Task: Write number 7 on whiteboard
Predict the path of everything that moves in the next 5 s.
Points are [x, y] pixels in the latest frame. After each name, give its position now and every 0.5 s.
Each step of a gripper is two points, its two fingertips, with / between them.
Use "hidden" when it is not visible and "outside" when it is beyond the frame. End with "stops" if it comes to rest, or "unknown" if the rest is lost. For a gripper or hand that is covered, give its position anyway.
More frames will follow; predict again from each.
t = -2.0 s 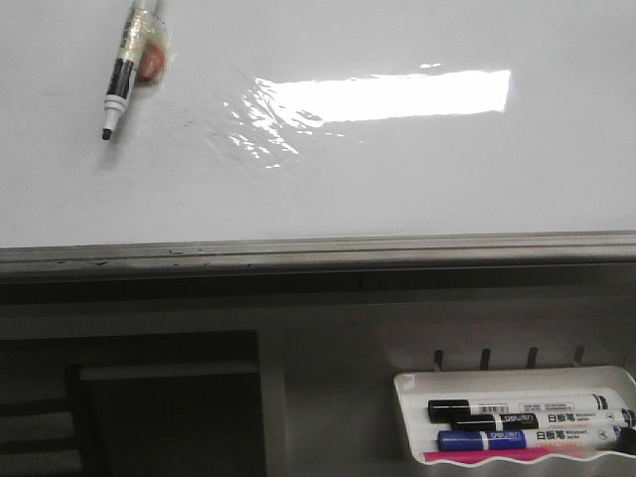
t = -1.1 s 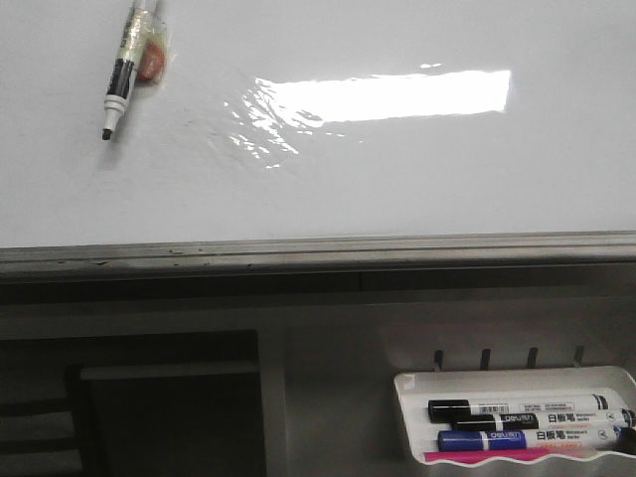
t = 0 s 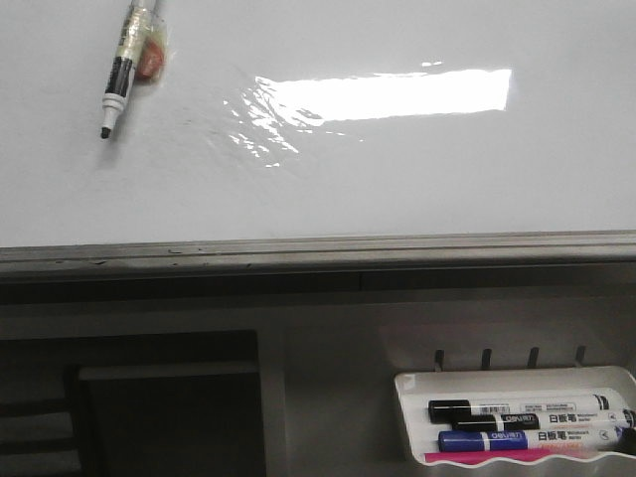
black marker with taped red magnet: [133, 55] [133, 55] [133, 55] [134, 55] [135, 55] [137, 49] [167, 35] [297, 90] [351, 73] [357, 53] [360, 49]
left gripper: outside outside outside outside outside [141, 88]/[141, 35] [158, 86]/[144, 48] [250, 176]/[228, 127] [306, 162]/[282, 112] [317, 135]/[294, 87] [280, 89]/[263, 58]
right gripper: outside outside outside outside outside outside outside [471, 12]/[449, 2] [425, 59]/[415, 26] [417, 39]/[399, 10] [413, 34]/[399, 8]

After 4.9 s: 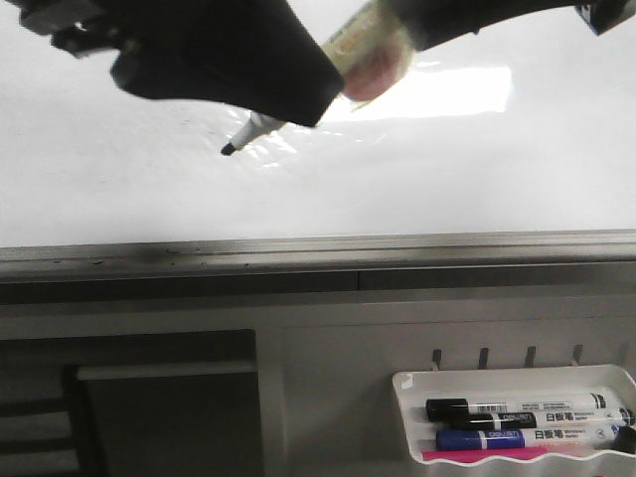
black marker with taped red magnet: [360, 49] hidden [358, 1] [369, 10] [415, 13] [448, 11] [406, 93] [366, 102] [353, 41] [342, 35] [312, 26]
left gripper: [328, 103]/[310, 70] [89, 30]/[77, 12] outside outside outside outside outside outside [158, 30]/[140, 13] [291, 114]/[268, 73] [299, 105]/[278, 61]
right gripper: [413, 34]/[399, 8] outside outside [386, 2]/[403, 13] [428, 2]/[449, 12] [461, 1]/[483, 11] [422, 80]/[443, 93] [392, 78]/[415, 95] [395, 5]/[419, 22] [395, 3]/[413, 14] outside

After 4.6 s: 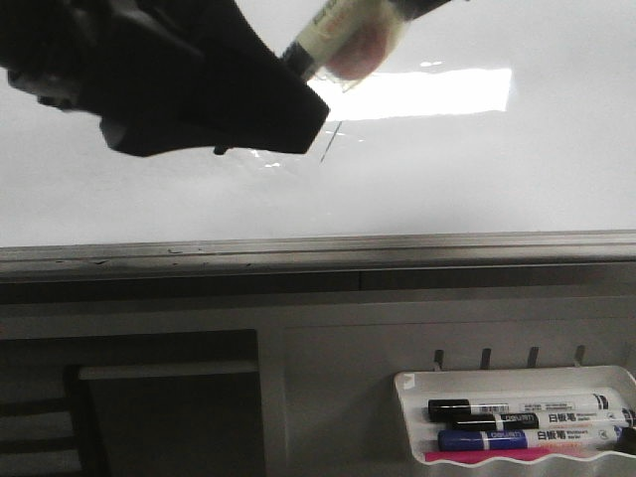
black marker with taped red magnet: [340, 34] [305, 24] [270, 14] [192, 15] [137, 29] [163, 52] [172, 61] stops
left gripper: [317, 130]/[294, 84] [295, 99]/[274, 55] [273, 67]/[254, 26] [205, 61]/[185, 35] [155, 76]/[142, 50] [177, 96]/[190, 37] outside outside outside outside outside

